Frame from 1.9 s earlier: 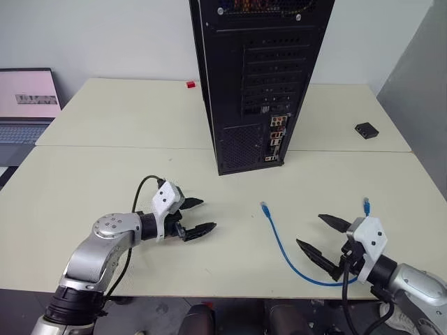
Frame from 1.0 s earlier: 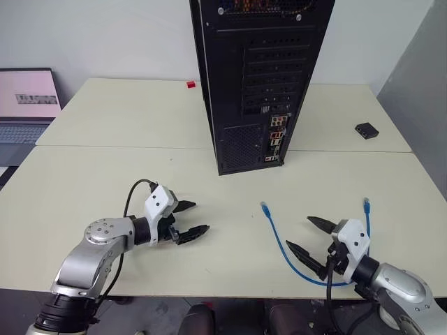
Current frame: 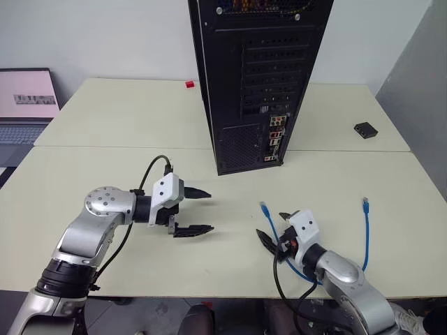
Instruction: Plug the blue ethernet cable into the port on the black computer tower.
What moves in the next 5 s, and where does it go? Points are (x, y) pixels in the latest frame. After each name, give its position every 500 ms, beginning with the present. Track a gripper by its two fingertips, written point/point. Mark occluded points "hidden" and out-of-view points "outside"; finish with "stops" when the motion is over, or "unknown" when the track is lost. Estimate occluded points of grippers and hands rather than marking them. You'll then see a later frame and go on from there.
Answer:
blue ethernet cable: (321, 248) (323, 246) (330, 245) (337, 243) (330, 236) (325, 232) stops
left gripper: (212, 196)/(214, 228) (211, 199)/(212, 230) (212, 200)/(213, 230) (214, 197)/(217, 227) (231, 198)/(229, 230) (245, 199)/(240, 233) (247, 205)/(242, 233) (250, 208)/(246, 227) (253, 211)/(250, 222) (258, 207)/(255, 214) (257, 206)/(252, 214)
right gripper: (279, 213)/(256, 229) (277, 212)/(268, 216) (278, 215)/(273, 218) (281, 218)/(279, 221) (271, 219)/(269, 223) (262, 221)/(261, 224) (263, 219)/(261, 224) (269, 217)/(266, 227) (276, 214)/(270, 230) (287, 209)/(277, 226) (277, 205)/(268, 222)

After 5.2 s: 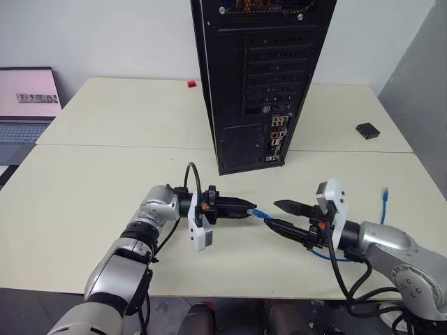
blue ethernet cable: (328, 230) (326, 228) (325, 227) (324, 227) (323, 229) (325, 230) (334, 227) (343, 218) (342, 218) (337, 208) (335, 199)
left gripper: (257, 206)/(251, 214) (255, 200)/(250, 209) (255, 200)/(250, 209) (253, 199)/(248, 208) (252, 199)/(248, 210) (249, 200)/(246, 217) (240, 186)/(243, 205) (239, 169)/(249, 186) (231, 158)/(247, 174) (231, 152)/(248, 169) (234, 152)/(250, 170)
right gripper: (273, 203)/(264, 220) (264, 202)/(253, 219) (262, 202)/(251, 216) (259, 206)/(254, 212) (259, 208)/(255, 212) (262, 208)/(258, 212) (279, 194)/(276, 197) (289, 181)/(285, 183) (285, 183)/(281, 186) (282, 169)/(278, 172) (284, 154)/(279, 157)

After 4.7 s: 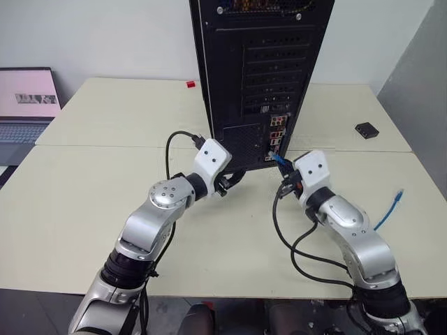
blue ethernet cable: (335, 202) (336, 197) (336, 194) (335, 194) (335, 193) (334, 192) (332, 191) (327, 188) (320, 185) stops
right gripper: (281, 160)/(277, 163) (285, 150)/(281, 153) (286, 145)/(281, 148) (283, 144)/(279, 147) (281, 142)/(277, 145) (281, 142)/(277, 145) (280, 140)/(276, 143) (276, 139)/(271, 141) (270, 137)/(265, 140) (268, 136)/(261, 139) (276, 134)/(261, 142)

